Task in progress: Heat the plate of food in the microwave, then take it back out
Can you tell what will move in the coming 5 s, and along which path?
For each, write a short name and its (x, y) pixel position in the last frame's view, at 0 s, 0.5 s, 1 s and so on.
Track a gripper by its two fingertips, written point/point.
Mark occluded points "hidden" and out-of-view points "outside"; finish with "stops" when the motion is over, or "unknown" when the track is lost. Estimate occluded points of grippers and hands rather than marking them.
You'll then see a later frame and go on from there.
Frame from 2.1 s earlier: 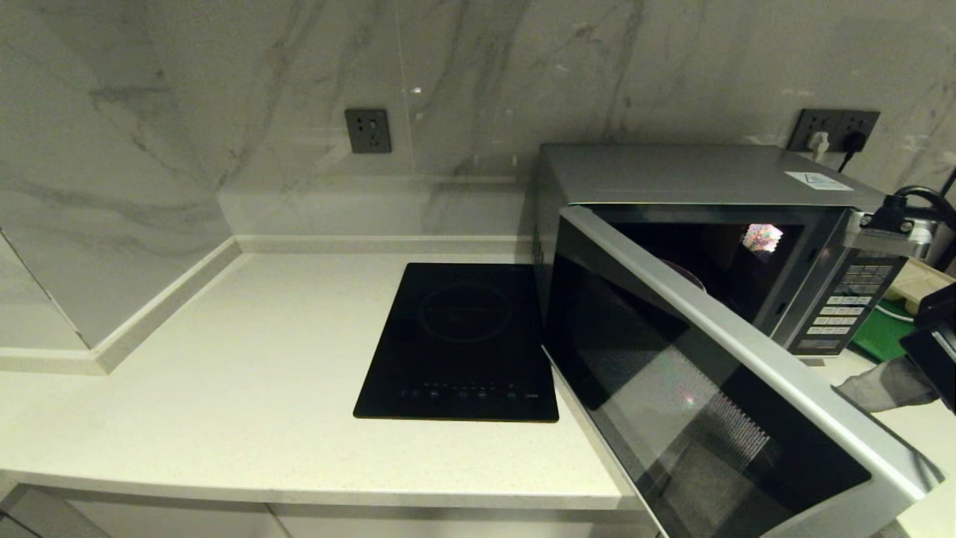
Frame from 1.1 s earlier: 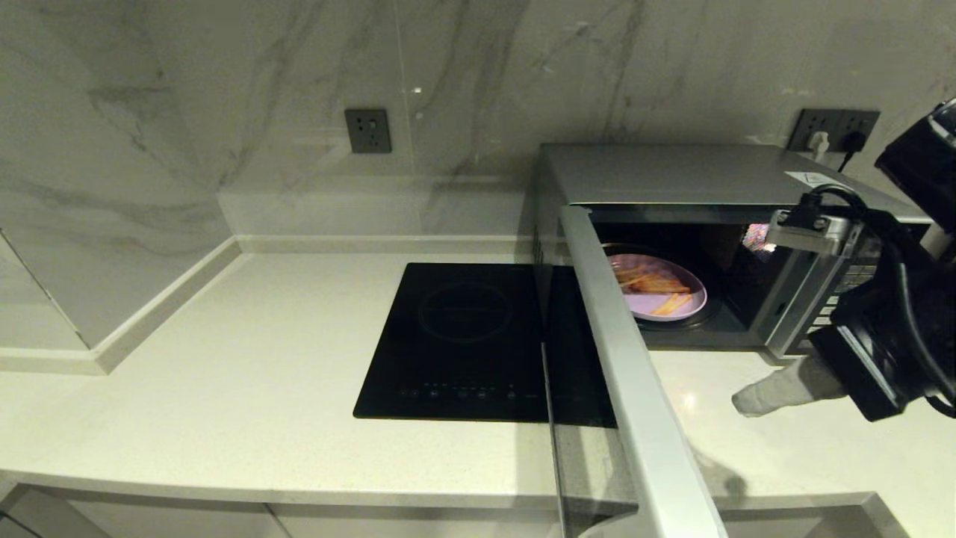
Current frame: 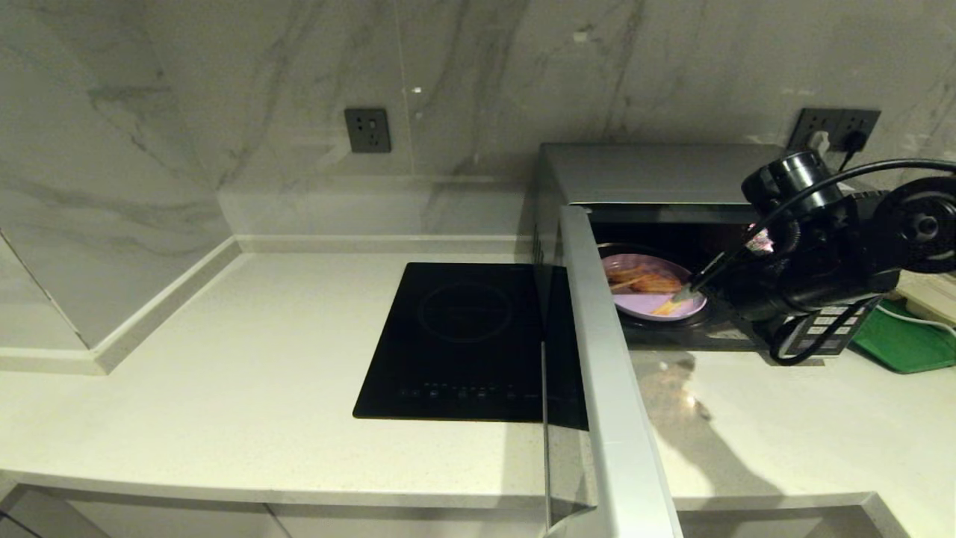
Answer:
robot's right gripper: (667, 295)/(698, 324) (651, 291)/(689, 329) (655, 294)/(697, 334) (652, 308)/(695, 347) (652, 311)/(696, 351) (658, 313)/(702, 353) (660, 303)/(704, 344) (659, 307)/(702, 348) (658, 310)/(702, 351) (666, 319)/(693, 344) (681, 323)/(683, 324)

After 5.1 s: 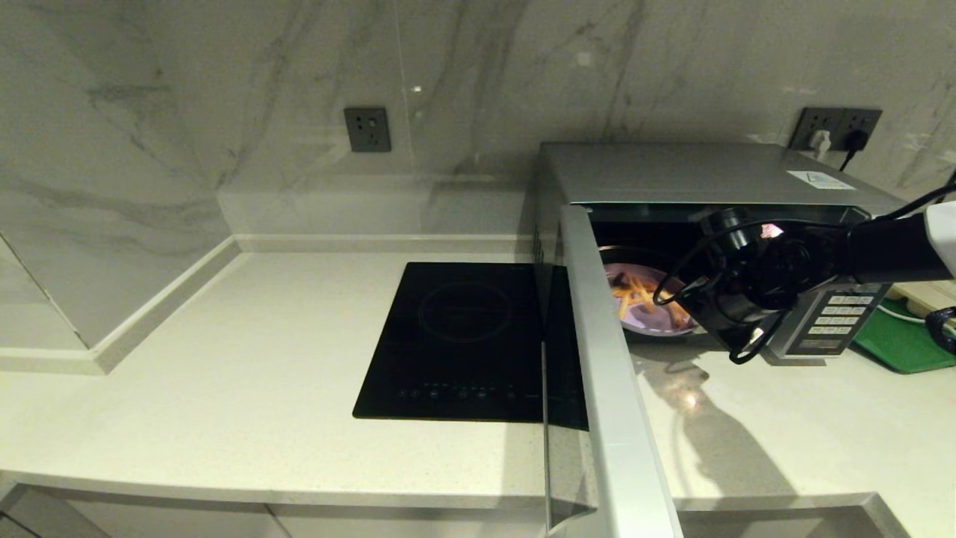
purple plate of fries: (647, 299) (651, 296) (660, 298) (716, 322) (810, 366) (898, 415) (923, 424) (933, 423) (943, 423) (938, 427) (933, 431)
robot's right gripper: (684, 320)/(685, 321) (685, 312)/(686, 313) (698, 313)/(699, 314) (755, 334)/(756, 336) (930, 417)/(932, 418) outside outside outside outside outside outside

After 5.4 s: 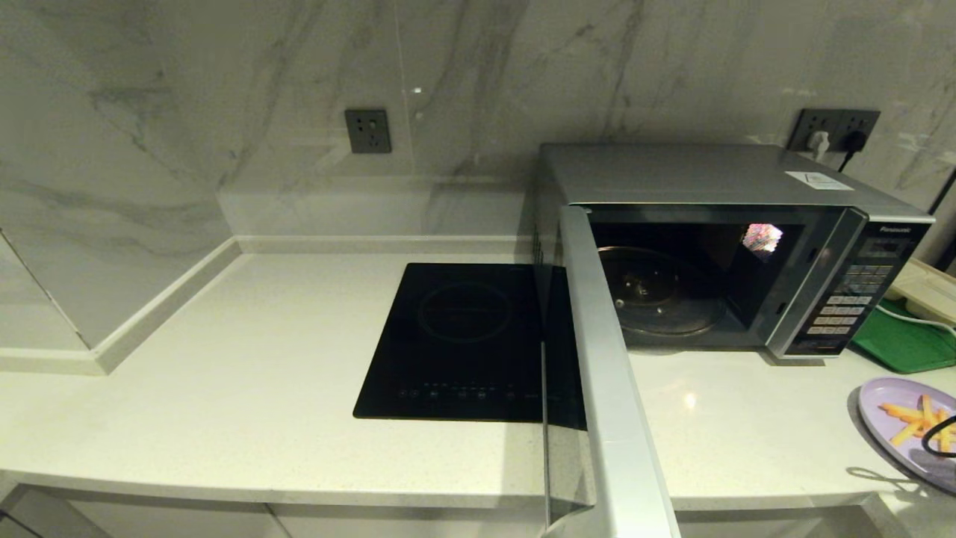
microwave door: (599, 400) (599, 400) (599, 400) (599, 400) (599, 400) (599, 400) (599, 400) (599, 400) (611, 401) (656, 403) (682, 377)
robot's right gripper: outside outside outside outside outside (898, 216)/(900, 217) (667, 199)/(669, 199) (554, 255)/(557, 255) (512, 300)/(514, 299) (550, 312)/(552, 312) (625, 287)/(627, 287)

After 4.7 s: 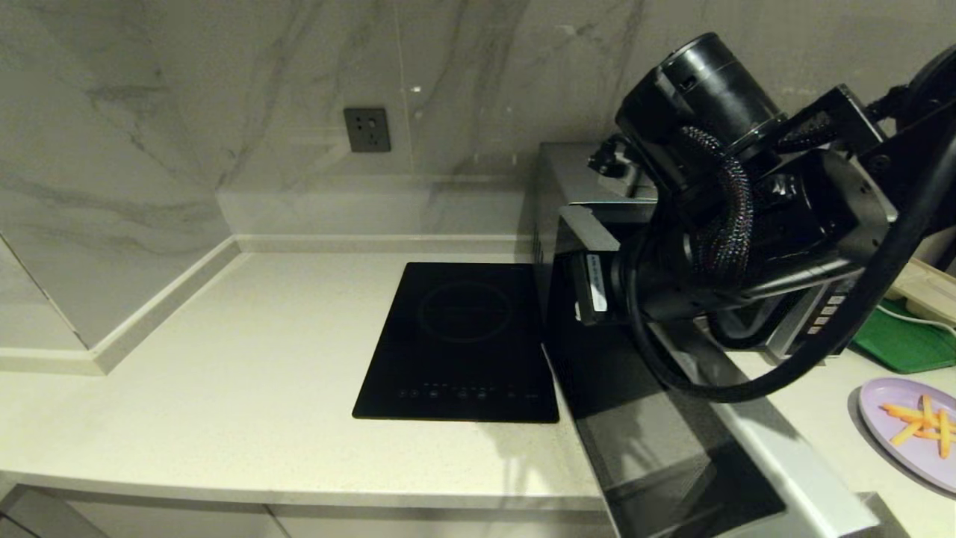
microwave door: (671, 403) (687, 363) (703, 323) (713, 294) (710, 290) (706, 286) stops
robot's right gripper: (567, 310)/(570, 310) (654, 275)/(657, 275) (765, 256)/(767, 256) (846, 226)/(849, 227) (831, 244)/(833, 245) (822, 236)/(824, 237) (820, 228)/(822, 229) (848, 264)/(850, 265) outside outside outside

